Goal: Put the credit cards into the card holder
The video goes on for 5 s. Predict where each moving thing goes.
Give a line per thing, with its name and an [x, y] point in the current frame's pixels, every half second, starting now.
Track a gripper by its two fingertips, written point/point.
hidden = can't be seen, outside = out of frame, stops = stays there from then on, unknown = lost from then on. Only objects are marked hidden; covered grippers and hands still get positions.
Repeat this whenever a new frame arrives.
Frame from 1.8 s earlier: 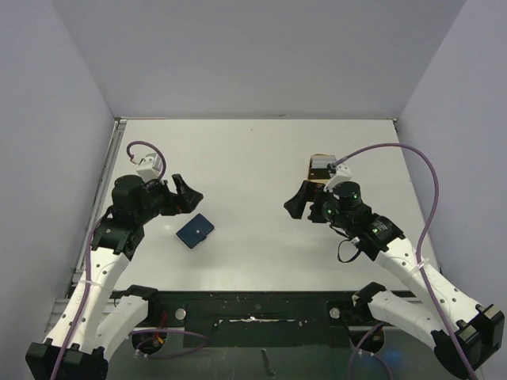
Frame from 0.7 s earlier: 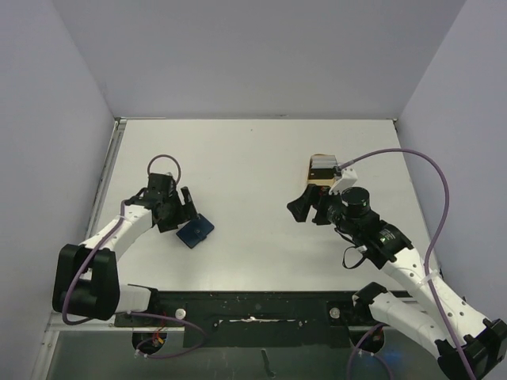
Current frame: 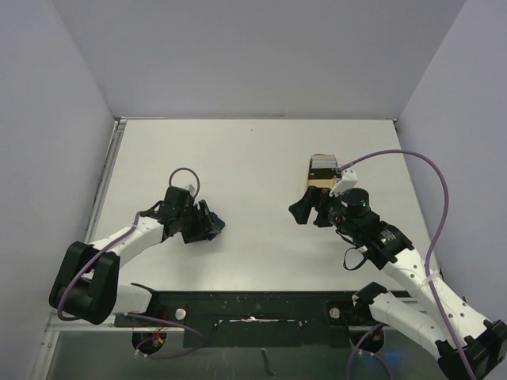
blue card holder: [207, 226] [209, 222] [209, 222] [213, 223] [226, 227] [239, 233] [245, 237] stops
robot's left gripper: [206, 237]/[219, 231] [198, 232]/[206, 227] [193, 230]/[200, 224] [201, 224]/[202, 223] [213, 223]/[213, 223] [231, 227]/[231, 227] [234, 230]/[234, 230] [235, 231]/[235, 231] [235, 233]/[235, 233] [230, 236]/[237, 232] [216, 220]/[226, 213]
robot's right gripper: [291, 207]/[315, 208] [291, 209]/[315, 210] [292, 209]/[315, 210] [289, 211]/[313, 213] [277, 223]/[293, 225] [252, 228]/[260, 229] [244, 232]/[253, 232] [246, 234]/[251, 234] [256, 230]/[256, 230] [263, 229]/[263, 229] [243, 220]/[243, 220]

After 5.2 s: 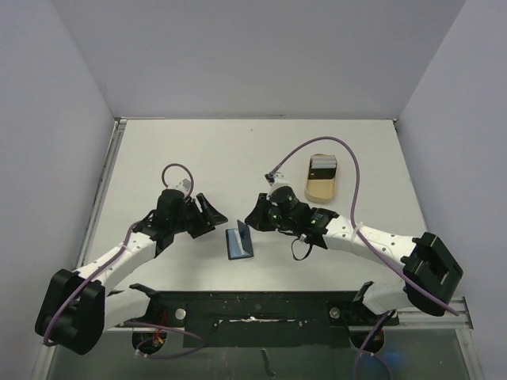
blue card holder: [240, 241] [250, 238] [250, 238] stops
robot's left gripper: [216, 226]/[226, 219] [222, 234]/[231, 228] [232, 234]/[240, 229] [236, 233]/[237, 232] stops
robot's right gripper: [247, 220]/[247, 220] [280, 228]/[280, 228] [280, 228]/[280, 228] [280, 228]/[280, 228] [283, 235]/[287, 235] [260, 220]/[267, 221] [254, 232]/[261, 232] [260, 241]/[265, 241] [260, 241]/[265, 241] [251, 231]/[269, 232] [244, 238]/[264, 238]

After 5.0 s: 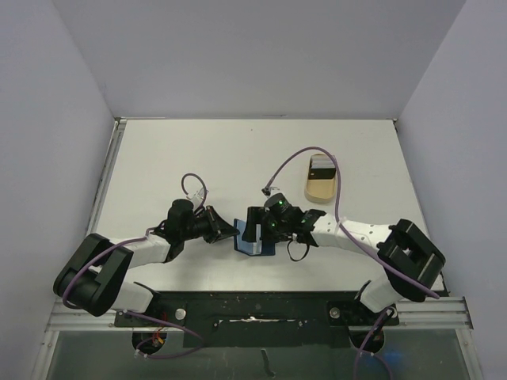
robot's right gripper: [244, 238]/[263, 238] [242, 239]/[261, 239] [246, 239]/[265, 239] [249, 239]/[269, 239] [240, 238]/[262, 237] [240, 240]/[261, 239] [242, 241]/[262, 240] [246, 240]/[268, 240] [243, 238]/[267, 236] [247, 238]/[266, 236] [254, 234]/[262, 233]

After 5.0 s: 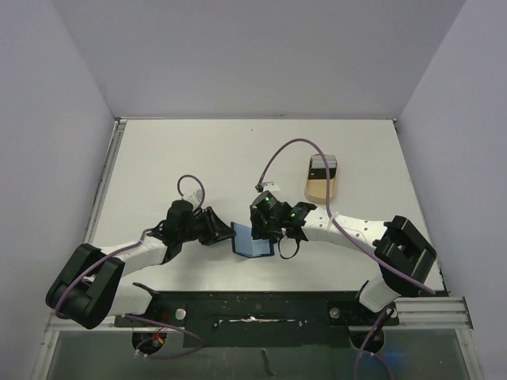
robot's right gripper: [254, 234]/[262, 233] [243, 238]/[249, 237] [239, 240]/[245, 240] [247, 239]/[253, 239] [252, 243]/[257, 242] [254, 242]/[259, 241] [255, 237]/[261, 236] [282, 182]/[292, 180] [316, 166]/[331, 157] [319, 172]/[329, 159] [320, 174]/[328, 160]

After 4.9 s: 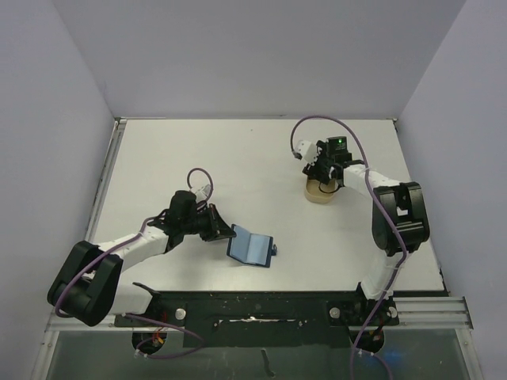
black credit card: hidden hidden [322, 172] [322, 170] [322, 167] [296, 176] [266, 207] [258, 230] [258, 236] [256, 237] [255, 239]
robot's left gripper: [235, 234]/[235, 234] [235, 233]/[235, 233] [234, 235]/[234, 235] [234, 235]/[234, 235] [234, 235]/[234, 235] [238, 229]/[238, 229] [236, 230]/[237, 230] [232, 235]/[235, 233] [229, 238]/[230, 237] [228, 241]/[228, 241] [227, 242]/[227, 242]
robot's right gripper: [320, 174]/[328, 160] [323, 171]/[328, 160] [324, 169]/[328, 162] [327, 166]/[329, 163] [328, 162]/[328, 162] [298, 171]/[298, 171] [264, 217]/[264, 217] [261, 236]/[261, 236] [262, 238]/[262, 238] [260, 237]/[260, 237] [257, 241]/[257, 241]

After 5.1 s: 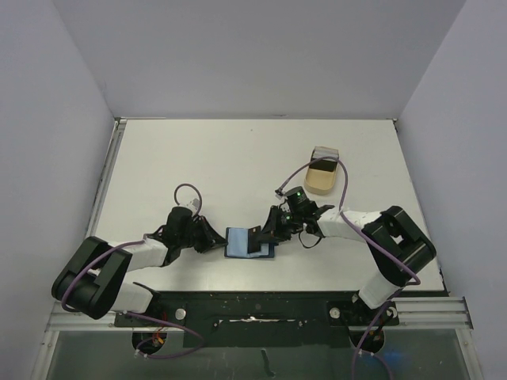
black credit card: [254, 239] [253, 241] [252, 242] [251, 243] [250, 243] [251, 243] [251, 243] [251, 244] [249, 244] [244, 244] [244, 245]
robot's right gripper: [257, 241]/[257, 241] [255, 243]/[256, 243] [254, 245]/[255, 245] [254, 240]/[261, 242] [251, 241]/[259, 243] [246, 242]/[253, 243] [253, 240]/[261, 241] [255, 241]/[258, 241] [255, 241]/[256, 241] [248, 242]/[250, 242] [249, 243]/[252, 244]

